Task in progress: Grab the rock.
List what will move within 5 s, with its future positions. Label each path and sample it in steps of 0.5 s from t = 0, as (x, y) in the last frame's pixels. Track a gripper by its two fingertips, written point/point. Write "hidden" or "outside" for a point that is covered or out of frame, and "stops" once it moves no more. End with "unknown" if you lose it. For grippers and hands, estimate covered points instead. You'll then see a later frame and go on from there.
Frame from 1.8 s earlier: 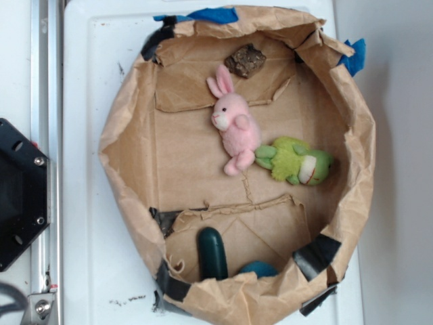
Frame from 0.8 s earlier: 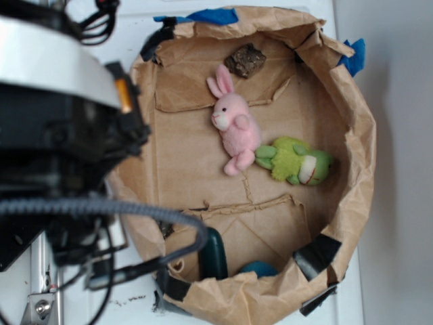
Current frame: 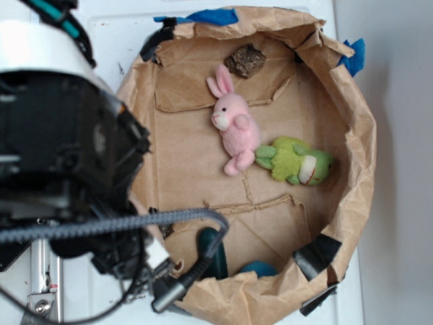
pink plush bunny: (235, 125) (235, 125) (235, 125) (235, 125) (235, 125) (235, 125) (235, 125) (235, 125) (235, 125) (229, 127) (216, 130)
robot's right gripper: (89, 188)/(145, 264) (127, 163)/(190, 223) (183, 130)/(245, 174) (212, 105)/(269, 141) (222, 55)/(278, 90) (228, 48)/(283, 84) (225, 63)/(278, 101) (226, 64)/(279, 102) (238, 64)/(289, 101) (222, 82)/(268, 118) (202, 89)/(248, 122)

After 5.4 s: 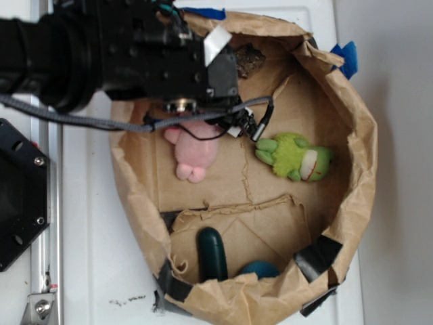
blue ball: (259, 278) (259, 278) (259, 278) (259, 278) (258, 276) (258, 274) (261, 275) (268, 274) stops
brown paper bag: (244, 167) (244, 167) (245, 164) (245, 161) (248, 156) (248, 154) (247, 156) (246, 160) (246, 160) (245, 156) (245, 154)
robot's right gripper: (188, 90)/(235, 121) (187, 93)/(236, 124) (192, 91)/(241, 122) (226, 69)/(278, 98) (251, 51)/(302, 82) (248, 45)/(296, 79) (236, 49)/(282, 83) (218, 58)/(264, 93) (219, 57)/(265, 90) (238, 47)/(284, 79) (257, 48)/(291, 73)

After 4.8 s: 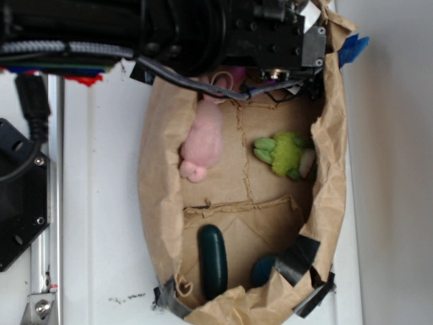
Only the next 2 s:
brown rock: hidden hidden (242, 83) (216, 127) (205, 169)
brown paper bag: (245, 154) (244, 155) (243, 161) (241, 165) (240, 166)
robot's right gripper: (253, 46)/(292, 74) (259, 48)/(292, 73) (240, 62)/(275, 89) (218, 114)/(251, 157) (217, 153)/(244, 208)

